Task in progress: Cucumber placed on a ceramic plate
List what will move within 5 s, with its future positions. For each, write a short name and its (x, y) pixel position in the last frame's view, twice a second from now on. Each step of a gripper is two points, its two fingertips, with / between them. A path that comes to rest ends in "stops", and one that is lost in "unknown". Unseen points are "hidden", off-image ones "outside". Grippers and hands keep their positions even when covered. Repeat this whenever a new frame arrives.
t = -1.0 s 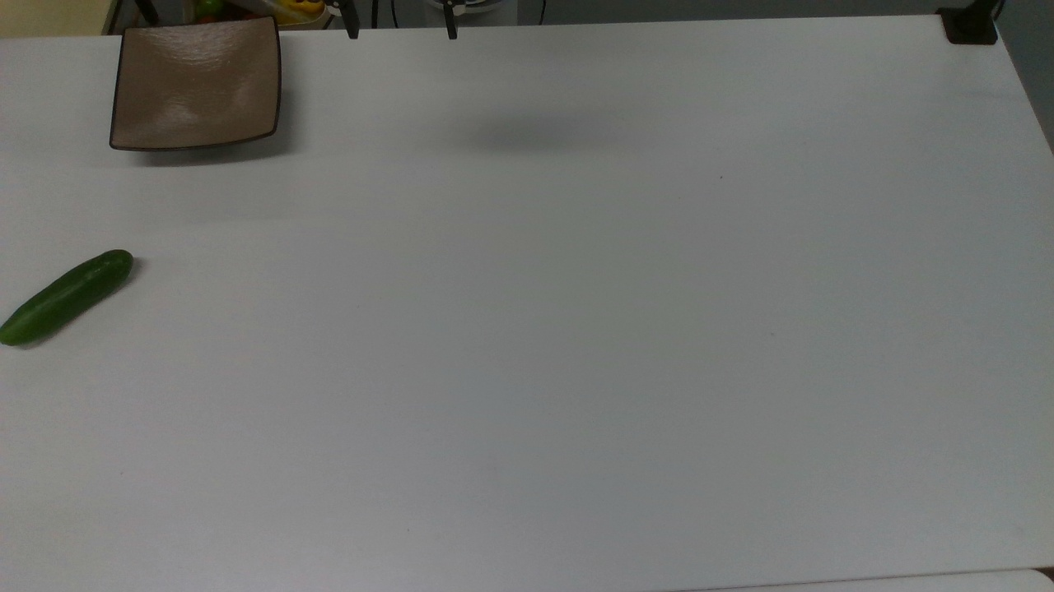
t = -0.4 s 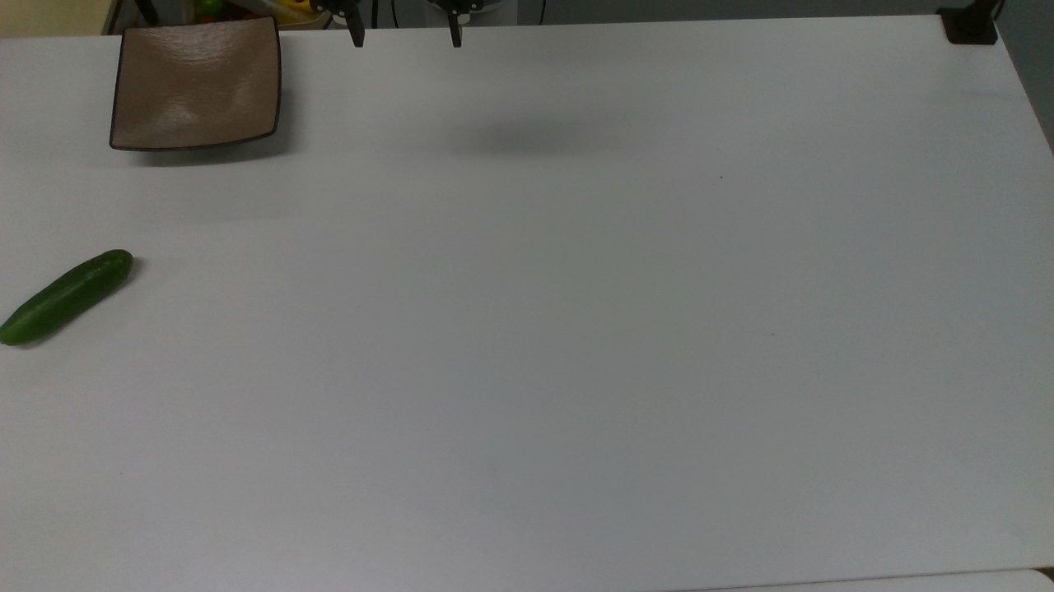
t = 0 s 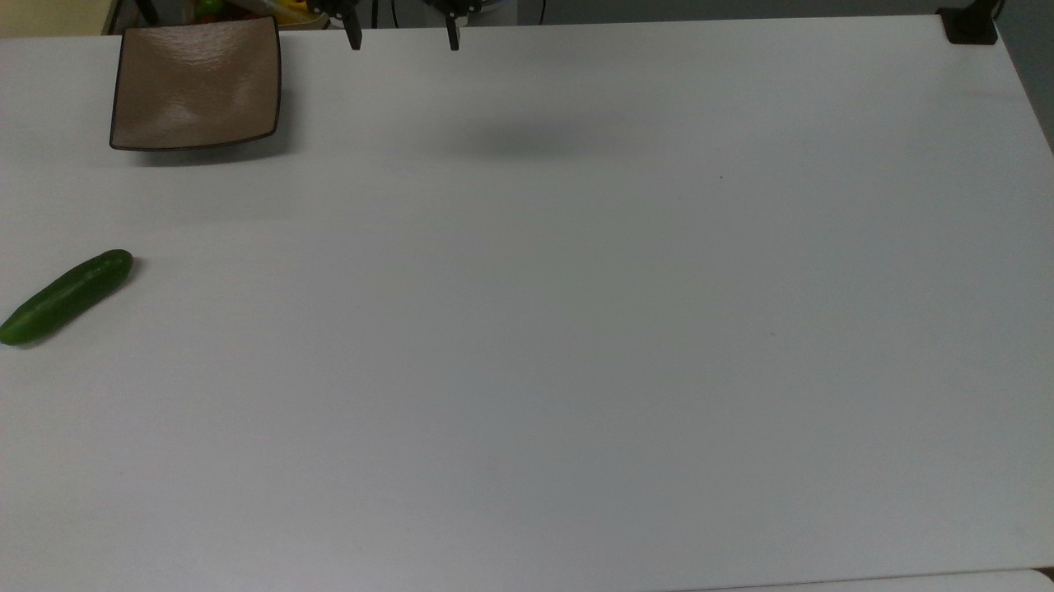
green cucumber: (66, 298) (66, 298) (66, 298) (66, 298) (66, 298) (65, 298) (48, 290) (33, 226) (64, 144) (118, 99) (166, 78)
black two-finger gripper: (356, 49)/(455, 49) (223, 84)/(317, 102) (95, 161)/(162, 198) (41, 216)/(88, 258) (40, 262)/(74, 306) (52, 286)/(75, 320) (35, 285)/(51, 313) (14, 226)/(36, 250) (45, 148)/(74, 167) (99, 105)/(132, 120) (136, 84)/(178, 95)

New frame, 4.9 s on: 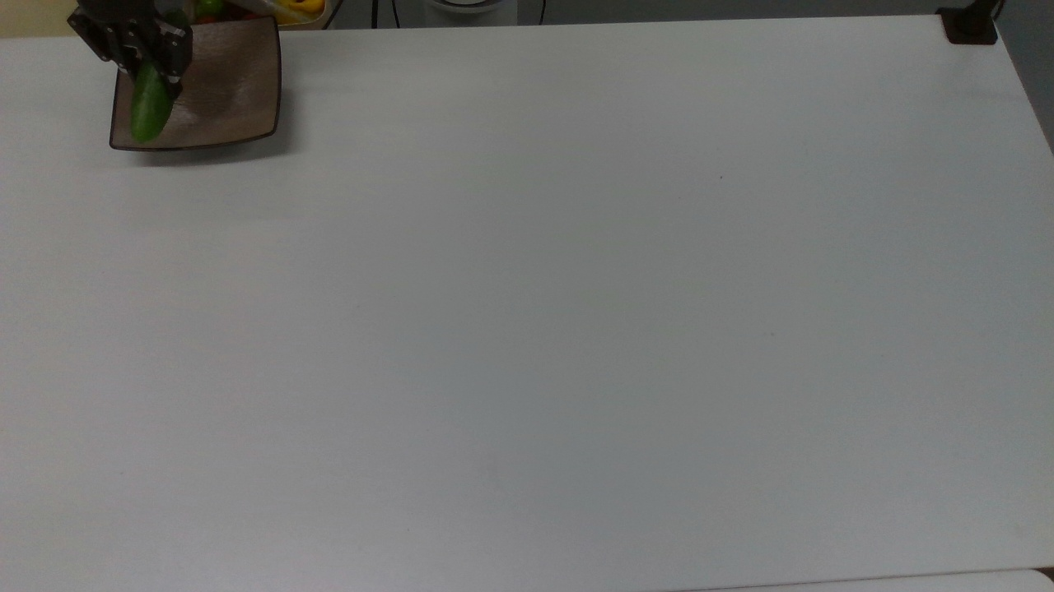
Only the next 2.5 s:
green cucumber: (161, 76) (189, 91) stops
black two-finger gripper: (137, 85)/(175, 97) (131, 76)/(195, 87) (116, 70)/(189, 84) (175, 84)/(250, 105) (303, 77)/(391, 89) (399, 72)/(496, 77)

